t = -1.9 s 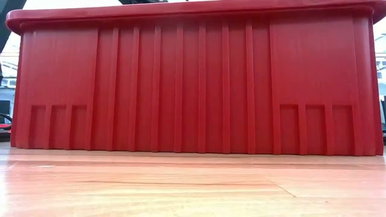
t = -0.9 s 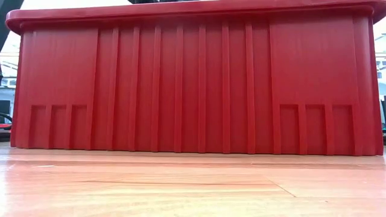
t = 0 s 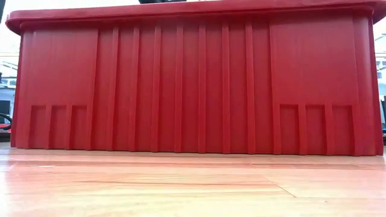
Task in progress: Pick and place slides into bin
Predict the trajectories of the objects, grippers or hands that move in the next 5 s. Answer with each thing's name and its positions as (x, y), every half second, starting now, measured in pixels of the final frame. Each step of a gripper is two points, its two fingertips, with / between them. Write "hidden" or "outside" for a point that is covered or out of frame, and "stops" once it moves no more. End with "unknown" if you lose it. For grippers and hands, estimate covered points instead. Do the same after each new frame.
left gripper: (181, 11)/(160, 12) outside outside outside outside outside outside outside (77, 2)/(63, 5) (83, 3)/(73, 6) (93, 15)/(79, 16)

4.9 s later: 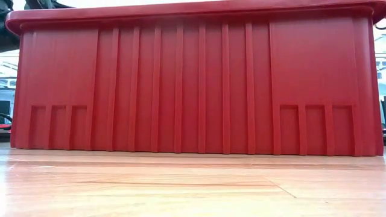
left gripper: (93, 14)/(80, 16) (93, 17)/(78, 19) (95, 15)/(81, 17) (99, 12)/(83, 15) stops

